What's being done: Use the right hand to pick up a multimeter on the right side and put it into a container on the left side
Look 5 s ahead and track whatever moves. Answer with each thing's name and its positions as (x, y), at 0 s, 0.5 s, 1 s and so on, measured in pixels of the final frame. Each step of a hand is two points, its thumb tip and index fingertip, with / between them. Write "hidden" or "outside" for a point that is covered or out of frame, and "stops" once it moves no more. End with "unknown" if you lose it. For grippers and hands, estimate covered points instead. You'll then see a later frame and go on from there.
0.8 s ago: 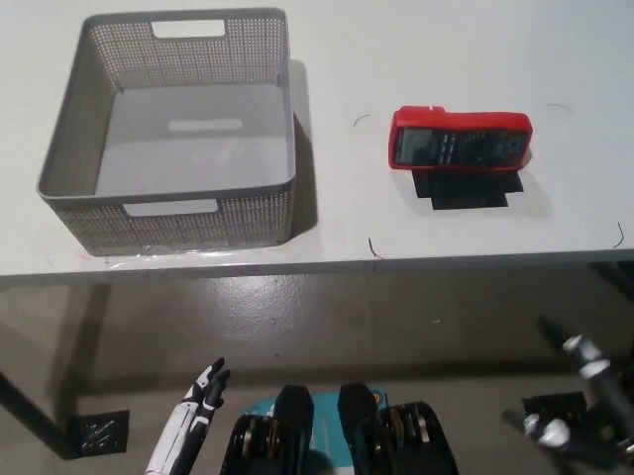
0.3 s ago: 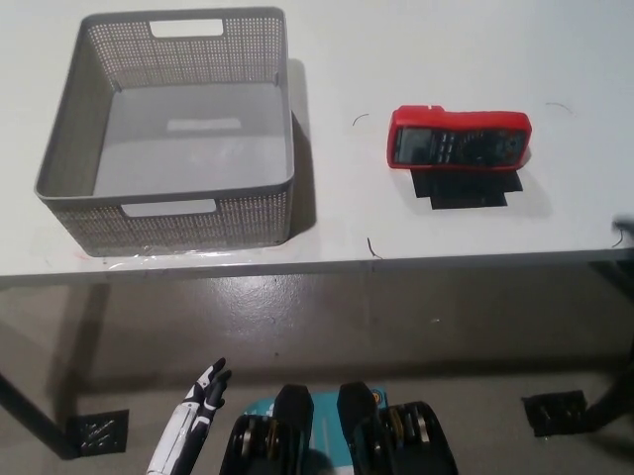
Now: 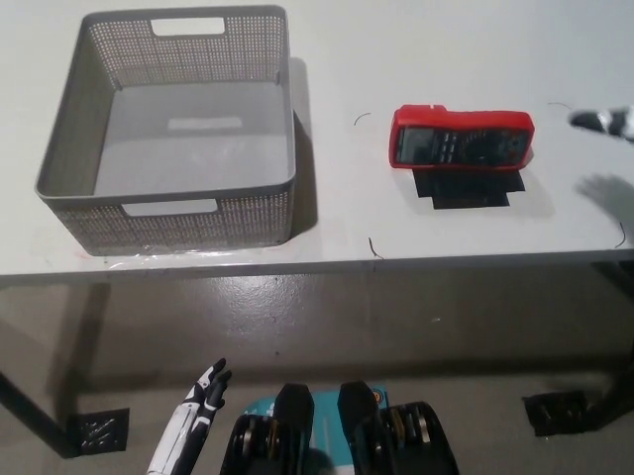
red multimeter: (463, 137) (463, 137) (463, 137) (463, 137) (463, 137) (463, 137) (465, 136) (467, 129) (476, 121) (482, 100) (448, 37)
left hand: (223, 382)/(223, 360) (224, 383)/(224, 361) (226, 383)/(227, 361) (239, 387)/(241, 363) (253, 392)/(257, 365) (263, 392)/(268, 361) (277, 401)/(284, 370) (287, 401)/(292, 371) (294, 398)/(300, 366) (295, 400)/(302, 366) (295, 411)/(301, 377)
right hand: (572, 120)/(629, 40) (469, 72)/(507, 0) (475, 56)/(500, 0) (474, 75)/(497, 6) (469, 98)/(492, 21) (460, 127)/(477, 56) (472, 165)/(491, 98) (489, 164)/(504, 108) (494, 159)/(514, 109) (493, 133)/(522, 88) (464, 61)/(502, 35)

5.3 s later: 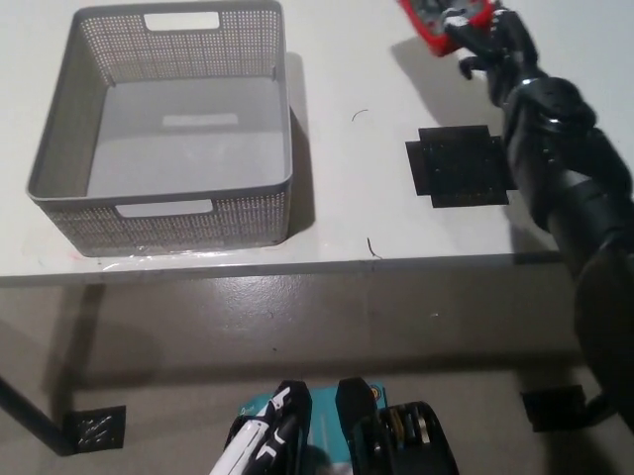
red multimeter: (428, 0) (274, 23) (208, 79) (202, 136) (220, 139) stops
left hand: (294, 418)/(300, 384) (299, 427)/(305, 394) (310, 433)/(316, 400) (326, 440)/(332, 407) (327, 442)/(332, 408) (319, 444)/(324, 412) (305, 444)/(310, 414) (270, 441)/(276, 414) (248, 439)/(256, 417) (238, 446)/(246, 422) (233, 451)/(241, 427)
right hand: (447, 19)/(489, 3) (309, 47)/(351, 33) (251, 61)/(282, 42) (243, 73)/(268, 38) (312, 60)/(342, 18) (420, 108)/(452, 54) (486, 284)/(517, 212) (534, 451)/(556, 424) (509, 473)/(522, 456) (503, 473)/(513, 450) (492, 473)/(501, 453)

